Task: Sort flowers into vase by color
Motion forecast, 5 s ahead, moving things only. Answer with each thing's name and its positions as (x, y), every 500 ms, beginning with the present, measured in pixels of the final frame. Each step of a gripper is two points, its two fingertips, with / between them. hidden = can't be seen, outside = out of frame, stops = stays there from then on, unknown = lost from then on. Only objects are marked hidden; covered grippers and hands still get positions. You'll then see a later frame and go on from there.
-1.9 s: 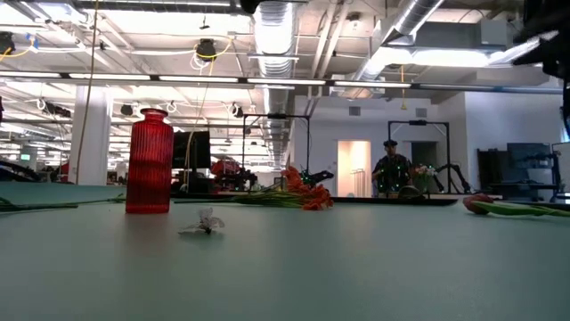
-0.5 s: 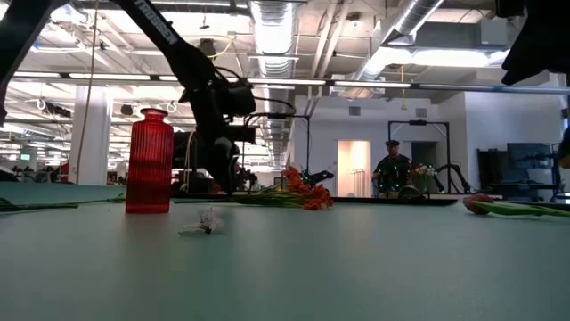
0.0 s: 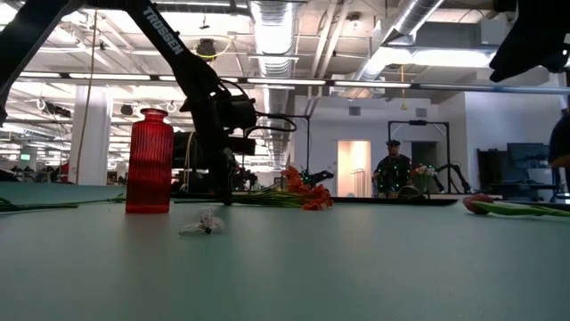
orange flower bunch: (285, 194) (298, 103) (228, 36) (191, 27) (178, 36) (185, 31) (190, 33) (198, 36) (207, 37) stops
robot's left gripper: (225, 206)/(223, 207) (256, 130)/(256, 130) (240, 20)/(240, 20) (202, 15)/(202, 15) (188, 21)/(188, 21) (189, 39)/(189, 39) (182, 65)/(182, 65) (184, 74)/(183, 72) (185, 82)/(176, 70) (167, 86)/(158, 73) (161, 64)/(151, 49)
robot's right gripper: (491, 68)/(491, 80) (482, 69)/(484, 80) (475, 81)/(478, 90) (471, 76)/(474, 87) (469, 73)/(472, 85) (468, 71)/(472, 84) (469, 71)/(472, 84) (469, 71)/(472, 84) (469, 71)/(472, 84) (471, 71)/(474, 84) (467, 65)/(470, 79)

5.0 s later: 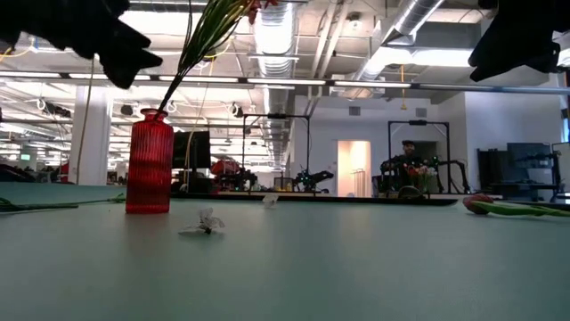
orange flower bunch: (207, 37) (207, 37) (207, 37) (207, 37) (205, 37) (159, 59) (149, 64) stops
red tulip with green leaves: (518, 208) (518, 208) (518, 208) (518, 208) (518, 208) (518, 208) (518, 208) (518, 208) (518, 208) (514, 208) (502, 209)
robot's left gripper: (161, 64)/(151, 49) (155, 26)/(139, 7) outside (215, 16)/(215, 16) (280, 67)/(280, 67) (235, 43)/(235, 43) outside outside outside outside outside
robot's right gripper: (467, 65)/(470, 79) (464, 64)/(468, 78) (465, 64)/(467, 78) (461, 63)/(464, 77) (463, 57)/(465, 72) (461, 57)/(463, 72) (448, 71)/(453, 86) (460, 109)/(466, 119) (556, 160)/(562, 160) outside outside

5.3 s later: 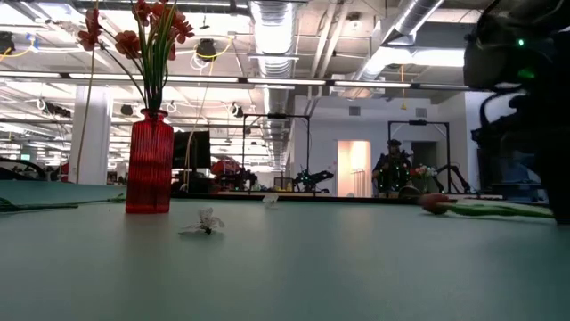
red tulip with green leaves: (494, 210) (361, 56) hidden hidden hidden (172, 40) (179, 42) (180, 41) (176, 41) (158, 44) (156, 48)
robot's left gripper: outside (96, 55)/(96, 55) (118, 76)/(118, 76) (118, 101)/(118, 101) stops
robot's right gripper: (567, 223)/(568, 223) (378, 103)/(378, 104) outside outside outside outside (186, 3)/(187, 4) (188, 25)/(189, 25) (183, 23)/(184, 23) (160, 46)/(160, 46) (161, 63)/(164, 66)

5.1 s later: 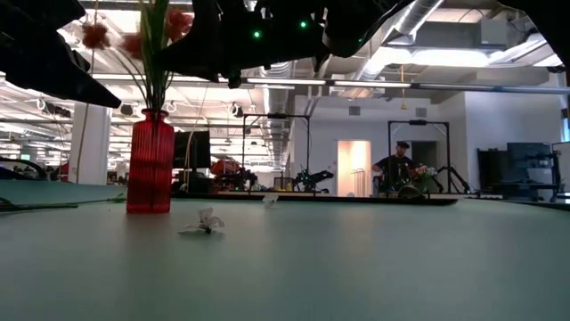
long-stemmed flower with broad leaves: (53, 204) (53, 204) (53, 204) (53, 204) (53, 204) (53, 204) (53, 204) (53, 204) (53, 204) (66, 193) (111, 155)
robot's left gripper: (119, 104)/(119, 104) (119, 104)/(119, 104) (71, 150)/(71, 150) (62, 129)/(62, 129) (37, 113)/(37, 113) (53, 112)/(53, 112) (118, 139)/(118, 139) (106, 174)/(112, 178) (92, 201)/(103, 208) (102, 207)/(104, 208) (145, 149)/(145, 149)
robot's right gripper: (160, 60)/(166, 65) (188, 70)/(197, 81) (284, 56)/(287, 76) (319, 56)/(313, 72) (351, 52)/(341, 66) (354, 47)/(342, 63) (359, 49)/(347, 65) (365, 46)/(351, 63) (387, 88)/(367, 98) (378, 63)/(356, 75) (395, 64)/(368, 75)

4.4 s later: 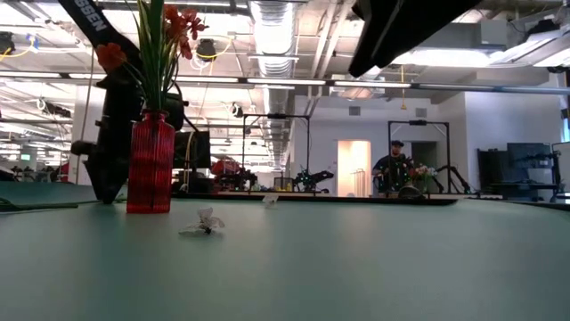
long-stemmed flower with broad leaves: (53, 204) (102, 163) hidden hidden hidden hidden (114, 16) (145, 19) (177, 23) (184, 27) (185, 27)
robot's left gripper: (99, 205)/(104, 208) (122, 179)/(122, 179) (164, 44)/(164, 44) outside outside outside outside outside outside outside outside
robot's right gripper: (380, 67)/(358, 78) (395, 62)/(367, 74) (369, 71)/(353, 74) (340, 74)/(332, 77) (322, 89)/(322, 91) (337, 111)/(332, 109) (331, 130)/(326, 129) (318, 120)/(315, 121) (315, 117)/(312, 118) stops

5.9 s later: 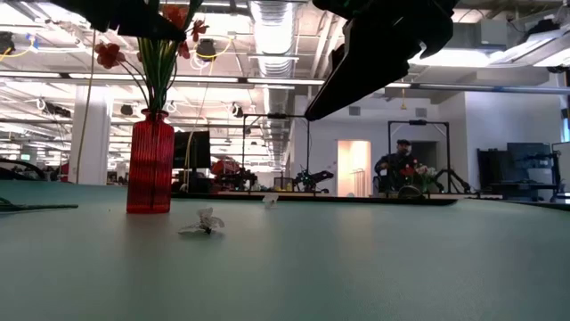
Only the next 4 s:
orange flower bunch: (156, 69) (156, 70) (150, 65) (143, 65) (153, 61) (146, 64) stops
long-stemmed flower with broad leaves: (185, 27) (181, 34) (171, 43) (167, 47) (165, 37) (151, 43) (155, 48) (163, 51) (163, 51)
robot's left gripper: (187, 37)/(187, 37) (177, 61)/(177, 61) (165, 86)/(165, 86) (160, 95)/(160, 95) (167, 78)/(164, 80) (141, 67)/(134, 65) (113, 95)/(102, 90) outside outside

